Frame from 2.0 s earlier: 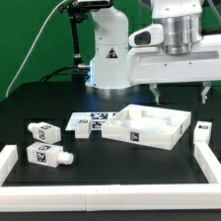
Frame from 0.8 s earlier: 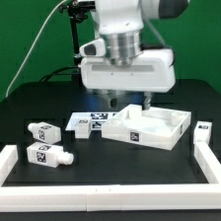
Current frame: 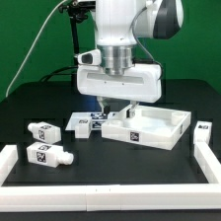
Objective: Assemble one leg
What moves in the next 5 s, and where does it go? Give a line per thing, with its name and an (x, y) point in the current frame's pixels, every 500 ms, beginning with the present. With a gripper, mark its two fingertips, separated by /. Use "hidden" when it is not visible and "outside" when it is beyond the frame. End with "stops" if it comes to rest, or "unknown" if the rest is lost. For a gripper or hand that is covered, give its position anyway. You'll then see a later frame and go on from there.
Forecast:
white square tabletop: (147, 126) (147, 126) (147, 126) (146, 126) (145, 126) (145, 126) (143, 127) (144, 126) (144, 127) (151, 137) (152, 141)
gripper: (109, 114)/(128, 116) (117, 115)/(119, 115) (118, 115)/(118, 115) (98, 122)/(113, 125) (98, 122)/(122, 126) (101, 122)/(119, 125) (109, 124)/(111, 124) (103, 125)/(105, 125) (106, 126)/(109, 126) (108, 140)/(111, 140) (107, 144)/(110, 144)

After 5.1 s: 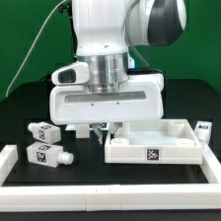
white square tabletop: (152, 142) (159, 158) (162, 165) stops
gripper: (107, 144)/(110, 144) (112, 169)/(115, 169) (111, 173)/(114, 173) (112, 176)/(115, 176) (98, 168)/(126, 167) (93, 135)/(131, 134) (86, 135)/(123, 133) (75, 124)/(108, 123) (67, 119)/(98, 118) (65, 115)/(96, 115) (69, 119)/(98, 117)

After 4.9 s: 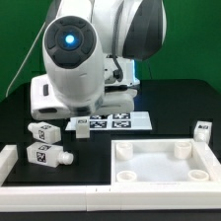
white table leg with tags: (83, 127) (83, 127) (83, 127) (83, 127) (85, 126) (108, 110) (131, 99) (153, 87) (160, 93) (171, 103) (183, 114)
gripper: (70, 119)/(99, 116) (68, 120)/(98, 118) (69, 123)/(98, 121) (70, 125)/(98, 124) (79, 124)/(91, 124) (101, 108)/(114, 107) (99, 106)/(113, 105) (145, 82)/(162, 80) (147, 86)/(164, 85) (187, 93)/(205, 92) (179, 101)/(198, 100)

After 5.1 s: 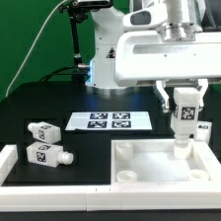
white square tabletop: (163, 166) (163, 166) (163, 166) (160, 165) (159, 165) (158, 165) (158, 165) (159, 165) (161, 165) (163, 165) (163, 166)
white table leg with tags: (185, 116) (198, 144) (202, 147) (199, 154) (198, 155) (196, 155) (195, 155) (199, 155) (199, 155) stops
gripper: (175, 109)/(193, 108) (187, 136)/(205, 135) (191, 141)/(208, 140) (189, 148)/(206, 147) (184, 149)/(207, 148) (180, 136)/(219, 133) (180, 143)/(219, 139) (186, 143)/(219, 140) (191, 143)/(211, 144) (193, 144)/(207, 149) (196, 143)/(206, 150)

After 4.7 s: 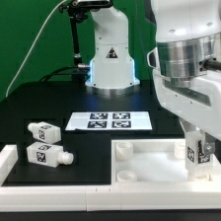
gripper: (195, 143)/(206, 150) (193, 143)/(212, 150) (185, 144)/outside (182, 149)/outside (192, 147)/(211, 146) (195, 145)/(210, 150) (202, 145)/(208, 151) (190, 143)/outside (182, 146)/outside (178, 150)/(212, 149) (187, 149)/(206, 151)

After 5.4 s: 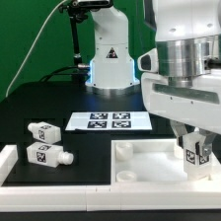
gripper: (188, 147)/(201, 152) (197, 145)/(200, 152) (189, 144)/(219, 153) (187, 146)/outside (180, 153)/(214, 152) (187, 152)/(206, 153) (195, 148)/(207, 154) (201, 149)/(204, 156) (184, 147)/(217, 157) (179, 149)/(219, 154) (185, 151)/(215, 153)

